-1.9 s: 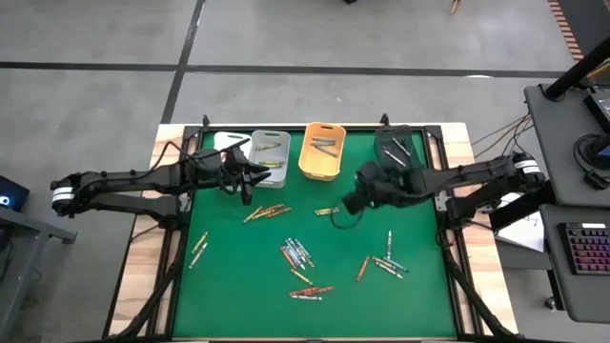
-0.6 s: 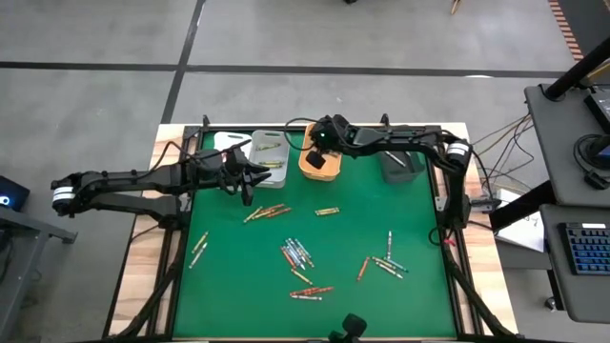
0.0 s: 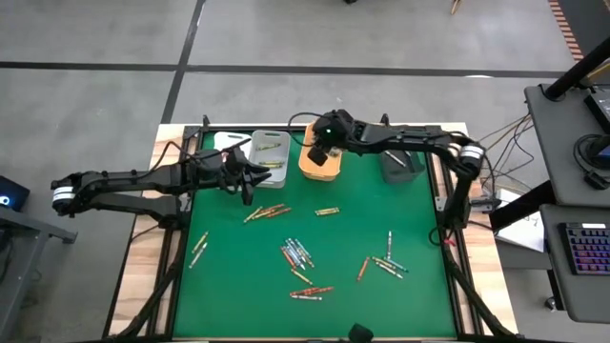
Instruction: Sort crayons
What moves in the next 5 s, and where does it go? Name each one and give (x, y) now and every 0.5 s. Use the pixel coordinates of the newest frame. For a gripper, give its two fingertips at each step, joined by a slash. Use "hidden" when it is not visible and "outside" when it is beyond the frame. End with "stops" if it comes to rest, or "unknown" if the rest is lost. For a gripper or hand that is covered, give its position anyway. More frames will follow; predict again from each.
robot's left gripper: (269, 170)/(271, 174) (276, 187)/(277, 191) (248, 217)/(250, 220) (211, 229)/(214, 231) (208, 226)/(212, 228) (206, 233)/(210, 235) (202, 234)/(206, 236) (206, 234)/(206, 235) (214, 226)/(214, 226) (245, 183)/(245, 183) (273, 144)/(273, 144)
robot's right gripper: (315, 138)/(319, 133) (335, 187)/(337, 182) (345, 220)/(345, 215) (338, 222)/(338, 217) stops

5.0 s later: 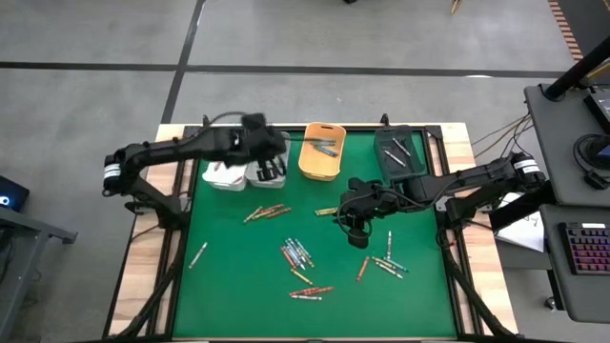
white crayon: (389, 244) (389, 244) (389, 244) (389, 244) (389, 244) (389, 244) (389, 244) (389, 244) (391, 244) (393, 244) (395, 228)
robot's left gripper: (273, 144)/(273, 144) (275, 143)/(275, 143) (273, 151)/(273, 151) (271, 147)/(271, 150) (277, 147)/(278, 150) (282, 175)/(283, 178) (282, 182)/(282, 185) (282, 178)/(283, 181) (282, 178)/(283, 180) (282, 178)/(283, 180) (283, 183)/(284, 186)
robot's right gripper: (334, 221)/(334, 217) (333, 217)/(334, 214) (333, 216)/(334, 212) (333, 216)/(334, 212) (333, 215)/(334, 212) (356, 227)/(359, 225) (393, 230)/(398, 228) (391, 238)/(396, 236) (389, 237)/(394, 235) (388, 233)/(389, 233) (379, 222)/(379, 222)

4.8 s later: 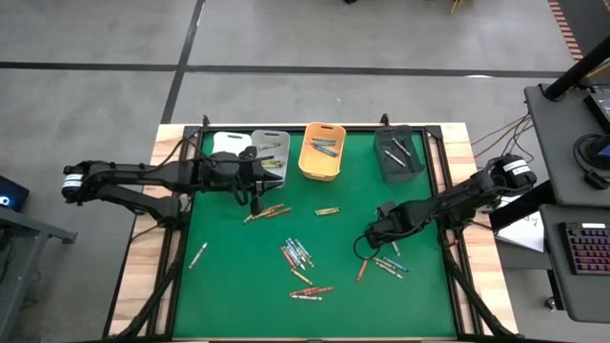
white crayon: (394, 244) (397, 204) (400, 164) hidden hidden (403, 152) hidden hidden (403, 152) stops
robot's left gripper: (282, 179)/(282, 182) (287, 189)/(288, 192) (287, 192)/(288, 194) (287, 191)/(288, 194) (288, 192)/(288, 194) (287, 194)/(287, 197) (276, 205)/(277, 208) (283, 205)/(284, 211) (286, 206)/(287, 213) stops
robot's right gripper: (387, 231)/(387, 231) (354, 195)/(354, 195) (379, 145)/(379, 145) (397, 143)/(397, 143) (396, 147)/(397, 146) (391, 145)/(398, 143) (373, 145)/(379, 143) (356, 161)/(360, 159) (350, 166)/(353, 163) stops

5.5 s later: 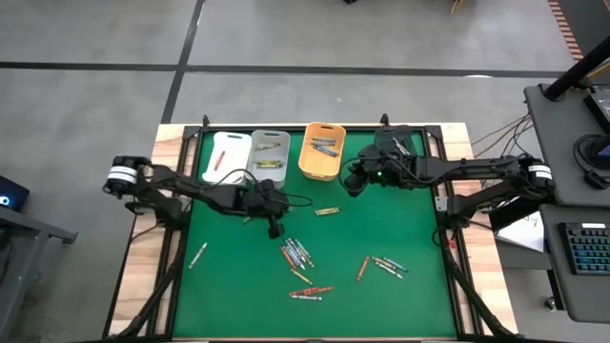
robot's left gripper: (288, 210)/(288, 210) (259, 162)/(259, 162) (231, 143)/(231, 143) (233, 153)/(233, 153) (230, 151)/(232, 152) (228, 147)/(231, 149) (217, 158)/(223, 161) (225, 173)/(228, 175) (229, 173)/(232, 175) (242, 160)/(244, 163) (265, 171)/(267, 174)
robot's right gripper: (349, 168)/(351, 166) (348, 169)/(351, 166) (348, 169)/(351, 166) (348, 169)/(351, 166) (348, 169)/(350, 166) (348, 169)/(350, 166) (348, 169)/(350, 166) (347, 171)/(349, 168) (346, 172)/(349, 170) (340, 197)/(342, 194) (336, 212)/(336, 208)

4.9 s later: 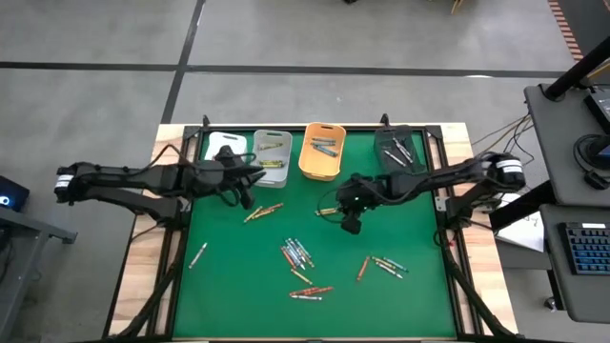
yellow crayon: (326, 210) (326, 210) hidden hidden hidden hidden (326, 191) (326, 187) (326, 183) stops
yellow crayon: (328, 212) (328, 212) hidden hidden hidden hidden hidden hidden (322, 218) (304, 217) (297, 212)
robot's left gripper: (263, 169)/(265, 172) (271, 172)/(273, 175) (272, 173)/(273, 176) (272, 173)/(274, 176) (272, 173)/(274, 176) (272, 173)/(274, 176) (272, 173)/(274, 176) (273, 173)/(274, 176) (283, 185)/(283, 189) (279, 197)/(279, 204) (286, 205)/(283, 218)
robot's right gripper: (337, 210)/(338, 206) (326, 215)/(326, 208) (325, 217)/(325, 210) (328, 220)/(328, 213) (327, 220)/(327, 214) (328, 225)/(328, 219) (326, 216)/(326, 210) (329, 218)/(329, 213) (326, 218)/(326, 218) (295, 218)/(295, 218) (288, 213)/(288, 213)

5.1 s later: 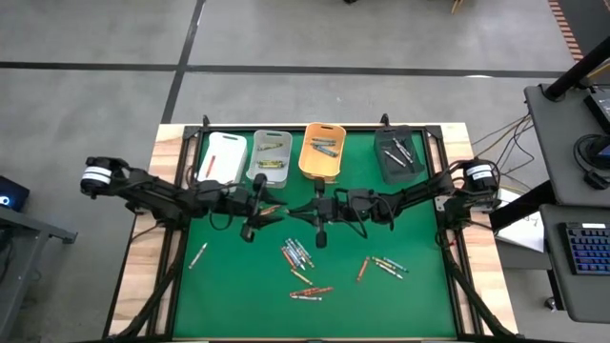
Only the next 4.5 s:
yellow crayon: (296, 212) (294, 210) (292, 209) (281, 167) (273, 150) (276, 152) hidden (276, 153) stops
robot's left gripper: (287, 205)/(284, 217) (293, 207)/(292, 214) (293, 207)/(292, 208) (281, 166)/(282, 167) (273, 144)/(273, 144) (274, 140)/(275, 141) (274, 142)/(275, 143) (281, 158)/(282, 159) (283, 180)/(283, 182) (286, 197)/(286, 199)
robot's right gripper: (288, 212)/(288, 212) (288, 209)/(288, 209) (289, 209)/(290, 202) (296, 197)/(299, 188) (296, 198)/(299, 189) (297, 199)/(300, 190) (297, 200)/(300, 191) (300, 201)/(304, 193) (320, 213)/(324, 205) (326, 216)/(329, 208)

